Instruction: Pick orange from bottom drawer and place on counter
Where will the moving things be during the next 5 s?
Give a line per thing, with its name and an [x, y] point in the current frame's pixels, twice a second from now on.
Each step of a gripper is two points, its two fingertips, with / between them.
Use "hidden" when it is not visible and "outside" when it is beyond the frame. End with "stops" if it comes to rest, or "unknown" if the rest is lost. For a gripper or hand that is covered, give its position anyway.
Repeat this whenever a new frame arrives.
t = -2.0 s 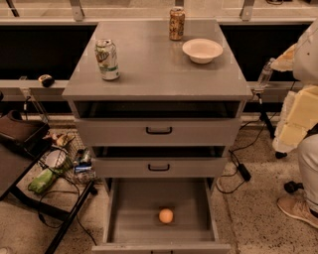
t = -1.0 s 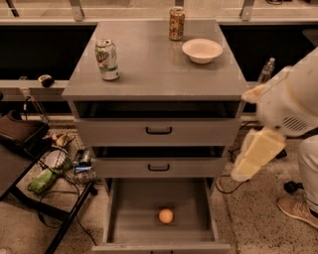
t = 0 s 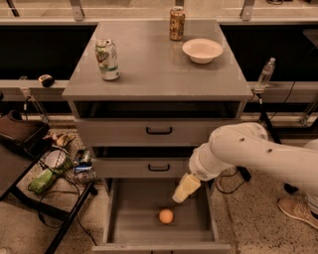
robot gripper with yellow fingers: [176, 199]/[191, 151] [167, 195]/[185, 153] [172, 199]/[190, 158] [182, 204]/[198, 164] [195, 207]/[205, 168] [197, 208]/[204, 167] [193, 209]/[200, 169] [191, 217]/[196, 178] [187, 223]/[191, 185] [180, 228]/[183, 190] [173, 228]/[176, 191]

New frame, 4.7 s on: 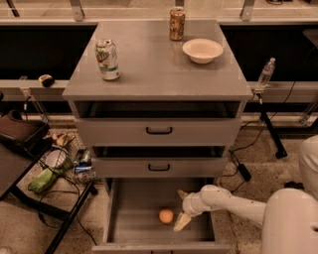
orange: [166, 216] [166, 216] [166, 216] [166, 216] [166, 216] [165, 218] [165, 220] [168, 216] [176, 203] [183, 212] [203, 216]
robot gripper with yellow fingers: [176, 229]/[179, 191] [172, 228]/[174, 191] [171, 229]/[173, 193] [169, 232]/[171, 196] [162, 231]/[163, 203] [162, 228]/[162, 208] [161, 228]/[162, 211] [164, 225]/[164, 207] [171, 213]/[172, 193] [177, 225]/[176, 200] [197, 230]/[195, 201]

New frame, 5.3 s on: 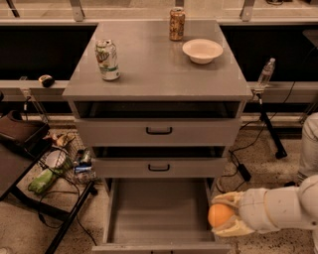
orange: [222, 216] [231, 203] [229, 199] [223, 176] [207, 124] [191, 81] [175, 51] [167, 42] [160, 42] [143, 36] [132, 35]
robot gripper with yellow fingers: [214, 231]/[213, 200] [222, 217]/[223, 188] [220, 212]/[222, 184] [212, 189]/[217, 160] [194, 135]/[203, 110] [177, 89]/[189, 69] [161, 55]/[173, 39] [154, 45]/[165, 32] [149, 44]/[160, 31] [132, 38]/[142, 27] [121, 38]/[131, 26]

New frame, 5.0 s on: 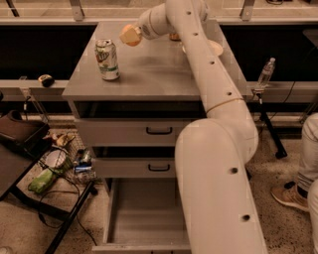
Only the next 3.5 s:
orange: [132, 35] [134, 43] [136, 47] stops
robot gripper with yellow fingers: [121, 38]/[131, 26] [123, 45]/[133, 34] [126, 51]/[135, 39] [126, 51]/[135, 39] [123, 54]/[136, 37] [121, 56]/[137, 33] [121, 51]/[138, 28] [132, 25]/[151, 7]

